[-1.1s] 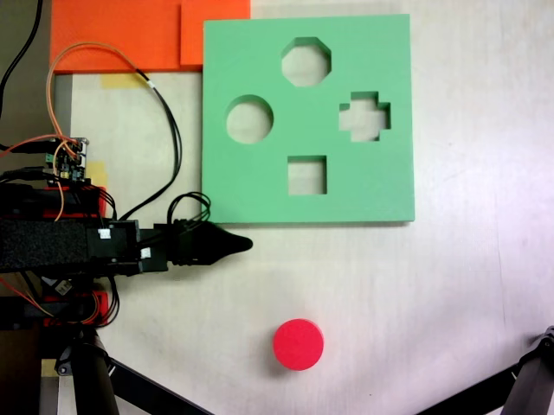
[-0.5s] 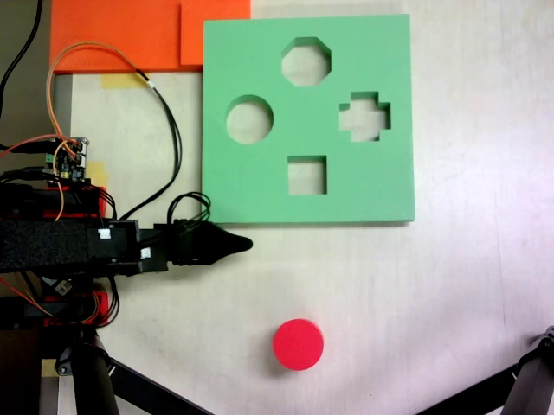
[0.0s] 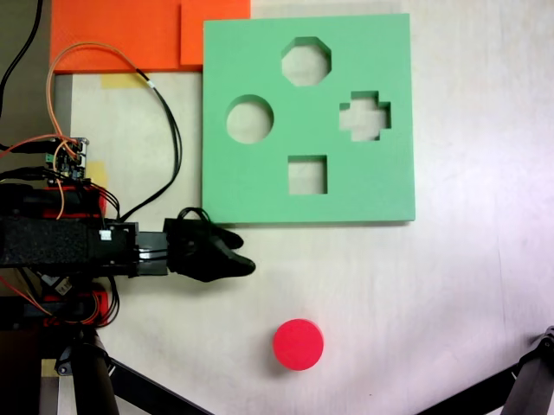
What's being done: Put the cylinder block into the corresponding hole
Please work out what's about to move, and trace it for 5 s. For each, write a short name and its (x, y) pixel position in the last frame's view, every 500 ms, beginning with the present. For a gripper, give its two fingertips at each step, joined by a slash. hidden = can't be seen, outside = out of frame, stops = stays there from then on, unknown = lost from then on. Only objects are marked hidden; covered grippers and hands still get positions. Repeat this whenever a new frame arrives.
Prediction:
red cylinder block: (299, 344) (299, 344) (299, 344) (299, 344) (299, 344) (301, 348) (307, 331) (313, 277) (297, 200) (266, 108) (252, 97)
gripper: (260, 261)/(246, 242) (252, 294)/(254, 247) (228, 332)/(245, 263) (262, 363)/(284, 295) (291, 388)/(315, 322) (304, 390)/(325, 339) (307, 388)/(326, 342) (319, 344)/(332, 293) (316, 173)/(295, 131) (294, 109)/(261, 82) (279, 103)/(244, 79)

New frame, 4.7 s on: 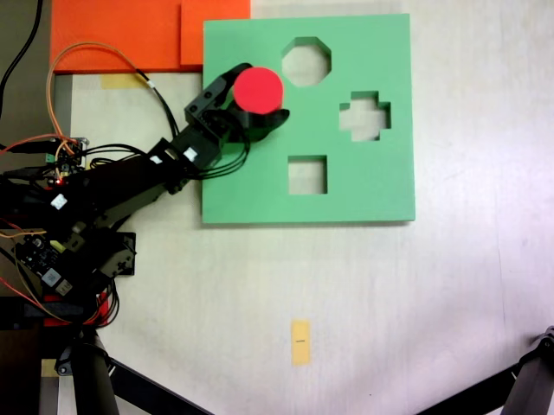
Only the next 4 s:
red cylinder block: (258, 92) (249, 100) (244, 109) (247, 113) stops
gripper: (290, 98)/(256, 72) (277, 108)/(242, 84) (272, 117)/(237, 93) (281, 118)/(246, 95) (264, 136)/(222, 106) (288, 190)/(277, 172) (259, 227)/(237, 228) (251, 245)/(227, 243) (251, 258)/(227, 253)

